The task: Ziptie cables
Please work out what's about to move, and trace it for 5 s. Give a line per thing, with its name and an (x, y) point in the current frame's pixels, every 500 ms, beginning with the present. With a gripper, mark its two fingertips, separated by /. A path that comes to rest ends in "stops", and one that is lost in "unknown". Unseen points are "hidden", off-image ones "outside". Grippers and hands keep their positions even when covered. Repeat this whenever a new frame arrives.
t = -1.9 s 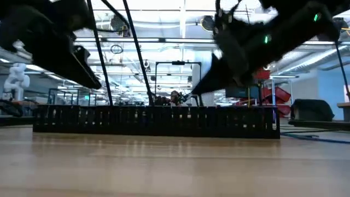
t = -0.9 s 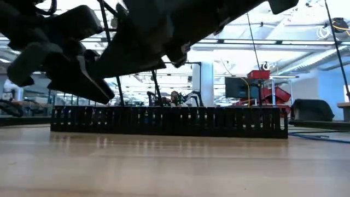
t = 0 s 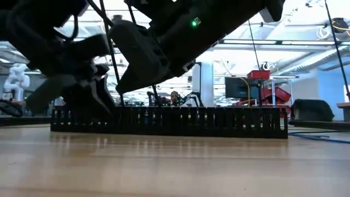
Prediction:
black slotted cable duct: (170, 121) (156, 115) (157, 117) (156, 119) (172, 119) (166, 121) (161, 122) (160, 122) (162, 122) stops
black zip tie: (114, 57) (122, 55) (117, 55) (117, 57) (124, 57) (133, 57) (125, 57) (134, 57) (140, 58) (150, 63) (161, 60)
black zip tie: (146, 57) (145, 55) (148, 56) (154, 57) (157, 57) (158, 57) (162, 57) (165, 57) (159, 57) (155, 57) (160, 57)
bundle of coloured cables: (216, 128) (205, 122) (206, 124) (206, 126) (217, 125) (213, 127) stops
left gripper: (106, 120)/(116, 111) (112, 116)/(119, 111) (111, 116)/(118, 110) (114, 119)/(119, 112) (125, 118)/(130, 111) (121, 119)/(126, 111) (114, 115)/(120, 109) (122, 109)/(127, 104) (123, 110)/(128, 106) (126, 114)/(131, 109) (126, 114)/(130, 109)
right gripper: (116, 89)/(120, 94) (122, 95)/(126, 99) (118, 95)/(122, 99) (124, 102)/(128, 106) (129, 102)/(133, 106) (135, 100)/(138, 103) (139, 81)/(143, 86) (137, 83)/(142, 88) (130, 84)/(134, 89) (109, 86)/(115, 92) (133, 50)/(137, 54)

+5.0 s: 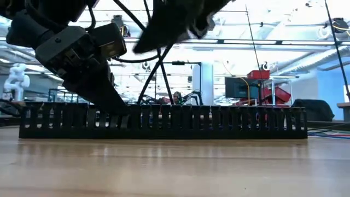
black slotted cable duct: (164, 122) (164, 122) (164, 122) (164, 122) (155, 122) (157, 123) (161, 123) stops
black zip tie: (161, 60) (143, 57) (146, 61) (147, 68) (61, 120) (45, 137) (46, 145) (53, 152) (59, 154) (61, 154) (62, 157)
black zip tie: (160, 57) (157, 57) (157, 57) (154, 57) (167, 57) (185, 56) (205, 56) (207, 56) (205, 56) stops
left gripper: (126, 114)/(130, 109) (126, 114)/(130, 109) (126, 115)/(130, 111) (124, 117)/(128, 111) (126, 96)/(130, 91) (150, 98)/(155, 90) (179, 106)/(185, 95) (185, 108)/(190, 100) (188, 103)/(192, 97) (186, 106)/(191, 100) (182, 114)/(188, 107)
right gripper: (133, 50)/(137, 54) (146, 84)/(150, 89) (124, 94)/(128, 101) (121, 105)/(126, 109) (151, 28)/(156, 35) (190, 24)/(195, 32) (230, 38)/(235, 45) (234, 41)/(240, 48) (234, 40)/(240, 47) (234, 40)/(240, 47) (231, 43)/(236, 50)

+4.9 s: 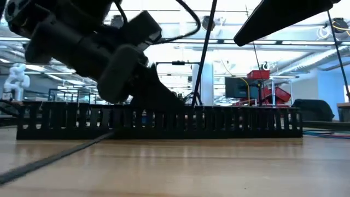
black slotted cable duct: (160, 121) (166, 121) (172, 121) (179, 121) (188, 122) (193, 123) (197, 123) (199, 123) (195, 123) (197, 119) (202, 121)
black zip tie: (61, 156) (65, 159) (69, 162) (71, 162) (73, 160) (72, 155) (69, 148) (68, 146) (66, 146) (62, 145) (65, 151)
black zip tie: (203, 56) (202, 56) (201, 56) (201, 56) (202, 57) (204, 57) (207, 57) (210, 57) (211, 57) stops
bundle of coloured cables: (208, 127) (212, 127) (216, 127) (221, 127) (226, 128) (230, 129) (232, 129) (234, 130) (232, 129) (233, 127) (236, 128)
left gripper: (182, 114)/(188, 107) (182, 115)/(187, 107) (182, 116)/(187, 107) (188, 115)/(193, 108) (198, 115)/(203, 108) (200, 115)/(205, 109) (201, 115)/(205, 109) (198, 117)/(203, 110) (193, 119)/(199, 110) (197, 109)/(201, 101) (203, 102)/(207, 94)
right gripper: (234, 39)/(239, 47) (219, 57)/(225, 64) (205, 75)/(210, 81) (201, 84)/(206, 90) (203, 87)/(207, 93) (200, 88)/(205, 94) (197, 89)/(202, 94) (198, 91)/(203, 96) (199, 93)/(204, 98) stops

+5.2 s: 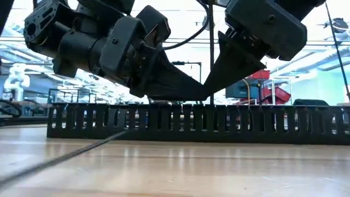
black slotted cable duct: (204, 124) (207, 123) (204, 123) (216, 123) (218, 123) (214, 124) (210, 124) (212, 125) (217, 125) (212, 124) (202, 124)
black zip tie: (68, 156) (75, 159) (84, 160) (222, 134) (259, 144) (260, 148) (225, 96) (162, 58) (94, 110) (70, 153) (71, 156)
black zip tie: (212, 57) (220, 57) (218, 57) (224, 60) (236, 71) (242, 70) (243, 70) (238, 69) stops
bundle of coloured cables: (237, 130) (240, 129) (238, 129) (246, 129) (246, 129) (244, 130) (241, 130) (243, 131) (246, 131) (243, 131) (237, 131)
left gripper: (205, 101)/(208, 93) (206, 103)/(209, 94) (213, 108)/(218, 101) (226, 113)/(230, 106) (225, 115)/(229, 109) (226, 114)/(231, 108) (226, 115)/(231, 109) (225, 114)/(229, 108) (214, 119)/(218, 111) (201, 121)/(206, 112) (192, 118)/(197, 110)
right gripper: (202, 91)/(207, 97) (210, 94)/(215, 99) (207, 92)/(212, 97) (212, 91)/(217, 96) (218, 95)/(223, 100) (221, 89)/(226, 94) (222, 90)/(227, 95) (216, 90)/(221, 95) stops

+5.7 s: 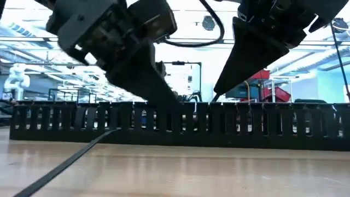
black slotted cable duct: (189, 124) (190, 124) (190, 124) (190, 124) (190, 124) (191, 123) (187, 123) (190, 123) (196, 123) (201, 124) (204, 124)
black zip tie: (71, 160) (75, 161) (75, 161) (75, 161) (75, 161) (74, 162) (101, 162) (126, 162) (133, 162) (140, 162) (146, 163)
black zip tie: (235, 70) (235, 70) (235, 70) (235, 70) (235, 70) (236, 70) (224, 69) (219, 69) (227, 73) (236, 77) (241, 79)
bundle of coloured cables: (229, 131) (229, 131) (229, 131) (229, 131) (229, 131) (229, 129) (226, 129) (229, 129) (232, 129) (235, 130) (237, 130)
left gripper: (178, 114)/(184, 107) (184, 112)/(189, 105) (186, 108)/(191, 102) (186, 113)/(191, 107) (188, 116)/(193, 109) (190, 119)/(195, 111) (195, 121)/(200, 112) (204, 120)/(209, 112) (210, 119)/(215, 112) (216, 119)/(221, 112) (220, 119)/(224, 112)
right gripper: (214, 90)/(219, 95) (214, 90)/(219, 95) (214, 90)/(219, 95) (214, 90)/(219, 95) (214, 91)/(220, 96) (214, 91)/(220, 96) (204, 89)/(209, 94) (200, 88)/(206, 93) (209, 92)/(215, 97) (219, 97)/(225, 102) (225, 99)/(231, 104)

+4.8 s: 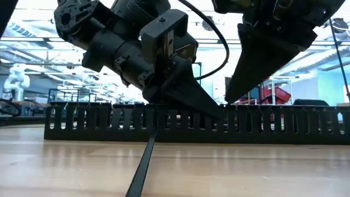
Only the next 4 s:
black zip tie: (144, 162) (149, 163) (147, 162) (134, 163) (125, 163) (126, 164) (127, 164) (128, 164) (130, 164)
black zip tie: (241, 79) (240, 79) (241, 81) (243, 84) (244, 87) (241, 89) (236, 89) (237, 94) (238, 98)
right gripper: (225, 99)/(230, 104) (225, 98)/(230, 103) (223, 95)/(229, 100) (227, 96)/(232, 101) (228, 98)/(234, 102) (225, 99)/(230, 104) (220, 101)/(226, 105) (222, 105)/(228, 109) (224, 109)/(230, 113)

